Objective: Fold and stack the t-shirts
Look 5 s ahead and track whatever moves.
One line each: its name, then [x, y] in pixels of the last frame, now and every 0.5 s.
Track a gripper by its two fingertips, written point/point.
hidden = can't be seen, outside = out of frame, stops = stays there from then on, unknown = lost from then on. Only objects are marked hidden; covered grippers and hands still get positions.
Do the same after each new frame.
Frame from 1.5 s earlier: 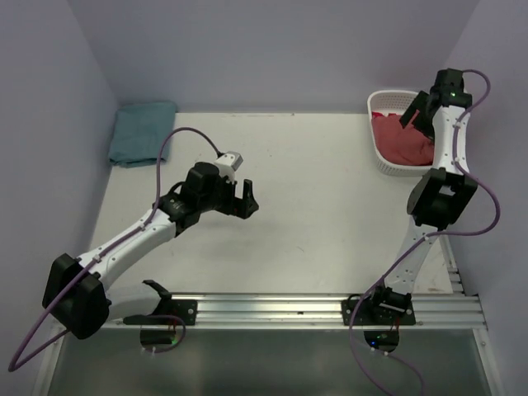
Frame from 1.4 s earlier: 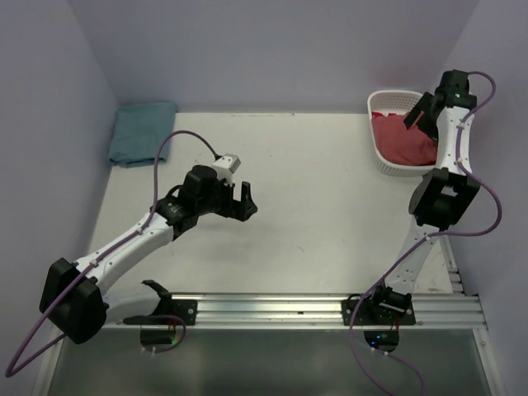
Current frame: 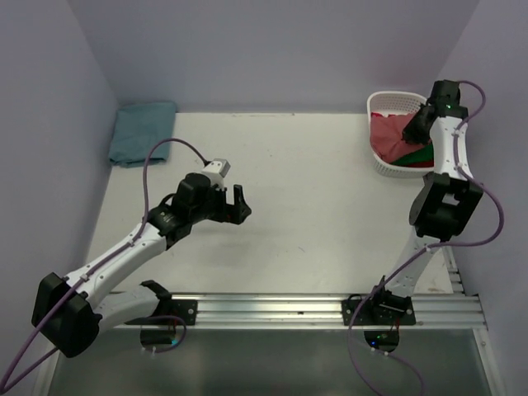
salmon red t-shirt: [399, 138] [353, 166] [306, 194] [281, 205] [292, 188] [303, 170] [304, 169] [304, 169] [306, 169] [302, 165] [250, 177]
robot's left gripper: [225, 205]/[250, 210] [204, 184]/[232, 187] [182, 184]/[211, 183] [194, 188]/[222, 192] [211, 197]/[237, 203] [237, 206]/[262, 212] [256, 187]/[280, 190] [263, 188]/[287, 187] [275, 191]/[290, 190] [279, 176]/[279, 176] [240, 124]/[240, 124]
robot's right gripper: [404, 139]/[404, 139] [362, 127]/[362, 127] [303, 173]/[303, 173] [271, 180]/[271, 180] [301, 155]/[321, 167] [298, 156]/[320, 163] [301, 177]/[322, 181] [306, 180]/[327, 183] [317, 181]/[326, 182] [327, 184]/[328, 184] [317, 189]/[332, 191]

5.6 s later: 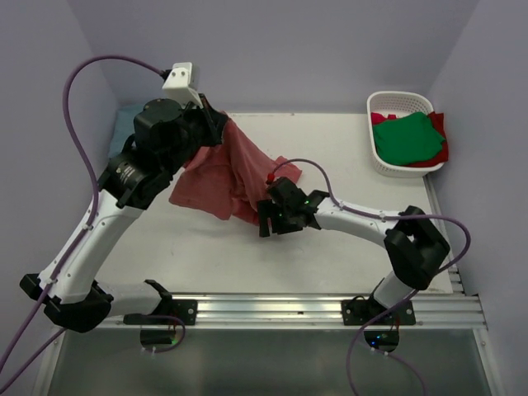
salmon red t-shirt: [230, 174] [230, 168] [237, 163] [246, 163] [245, 163] [251, 168] [261, 181] stops
robot's left gripper: [226, 115]/[226, 115] [224, 105]/[224, 105] [199, 106]/[199, 106] [139, 117]/[139, 117] [151, 115]/[151, 115] [144, 118]/[144, 118] [179, 149]/[179, 149] [180, 161]/[180, 161] [181, 133]/[203, 126] [235, 185]/[249, 183] [237, 201]/[246, 198]
robot's right gripper: [262, 233]/[282, 230] [261, 207]/[271, 206] [294, 184]/[294, 184] [355, 152]/[355, 152] [333, 150]/[333, 150] [334, 160]/[334, 160] [329, 153]/[329, 153] [311, 169]/[311, 169] [305, 146]/[331, 143] [306, 170]/[333, 167] [304, 180]/[331, 177]

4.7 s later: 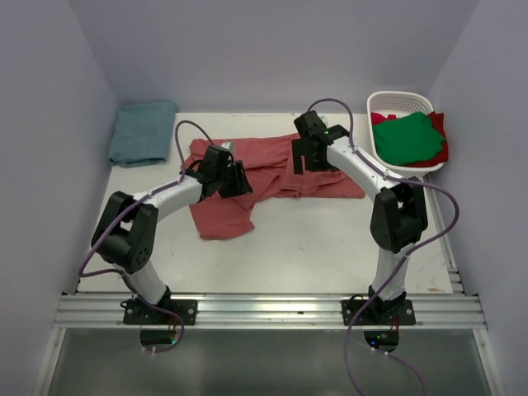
salmon red t-shirt: [257, 179] [257, 179] [257, 179] [257, 181] [258, 183] [259, 184] [256, 188] [254, 191] stops
robot's left gripper: [241, 193]/[251, 190] [238, 199]/[247, 196] [243, 199]/[243, 199] [233, 171]/[233, 171] [219, 172]/[219, 172] [214, 170]/[214, 170] [191, 168]/[191, 168] [180, 170]/[180, 170] stops
robot's right gripper: [304, 172]/[332, 170] [304, 179]/[331, 177] [308, 184]/[328, 182] [274, 171]/[294, 169] [285, 193]/[301, 191] [304, 184]/[304, 184] [350, 175]/[353, 176] [340, 187]/[359, 190] [338, 195]/[354, 197] [340, 192]/[354, 195] [340, 200]/[350, 202]

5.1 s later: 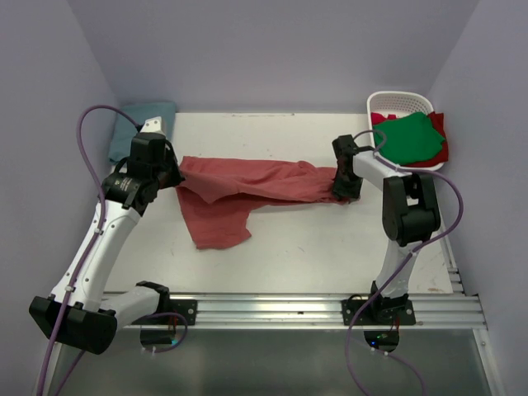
salmon red t-shirt: [252, 192] [250, 195] [247, 196] [245, 195] [257, 197] [268, 199] [257, 108] [246, 201] [266, 180] [260, 135] [252, 161]
robot's left gripper: [179, 172]/[179, 172] [179, 172]/[179, 172] [165, 156]/[165, 156] [122, 144]/[122, 144] outside [174, 58]/[174, 58] [146, 63]/[146, 63] [85, 140]/[85, 140] [171, 51]/[171, 51] [179, 75]/[179, 75] [158, 169]/[158, 169]
robot's right gripper: [340, 200]/[349, 202] [341, 202]/[341, 202] [352, 183]/[352, 183] [380, 151]/[380, 151] [449, 149]/[449, 149] [353, 96]/[353, 96] [378, 95]/[378, 95] [396, 142]/[396, 142] [361, 66]/[361, 66] [343, 101]/[343, 101] [360, 157]/[360, 157]

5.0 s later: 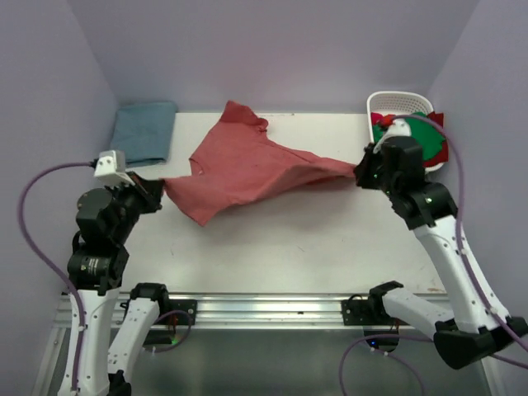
salmon red t-shirt: [252, 165] [263, 203] [263, 213] [263, 217] [263, 217] [263, 216] [262, 205] [261, 199] [261, 199] [260, 197] [259, 188]
robot's left gripper: [162, 179]/[162, 179] [171, 238]/[171, 238] [160, 233]/[186, 226] [190, 177]/[191, 177] [203, 179]/[203, 179] [206, 164]/[206, 164] [211, 146]/[211, 146] [204, 128]/[204, 128] [200, 122]/[200, 122] [212, 167]/[212, 167] [215, 153]/[215, 153]
robot's right gripper: [356, 169]/[356, 169] [359, 235]/[359, 235] [347, 219]/[372, 221] [345, 190]/[345, 190] [334, 185]/[334, 185] [329, 170]/[329, 170] [324, 154]/[324, 154] [324, 132]/[324, 132] [335, 113]/[335, 113] [330, 181]/[330, 181] [318, 159]/[318, 159]

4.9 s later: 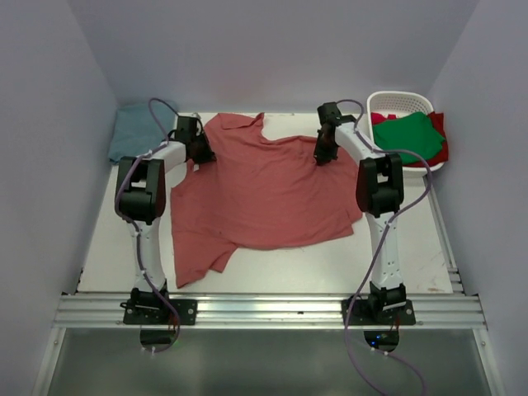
salmon red t-shirt: [260, 191] [257, 180] [257, 180] [257, 180] [257, 180] [257, 180] [257, 186] [257, 191] stops
robot's left gripper: [215, 159]/[215, 159] [205, 152]/[205, 152] [178, 110]/[178, 109] [226, 231]/[226, 231] [227, 247]/[227, 247] [222, 247]/[222, 247] [233, 263]/[233, 263] [235, 273]/[235, 273] [234, 272]/[234, 272] [232, 273]/[232, 273] [229, 274]/[229, 274]
robot's right gripper: [320, 164]/[320, 164] [318, 152]/[318, 152] [329, 130]/[344, 134] [339, 189]/[355, 193] [342, 205]/[358, 209] [342, 207]/[359, 211] [345, 216]/[363, 220] [345, 226]/[361, 229] [349, 223]/[364, 228] [357, 229]/[378, 236] [359, 219]/[379, 226]

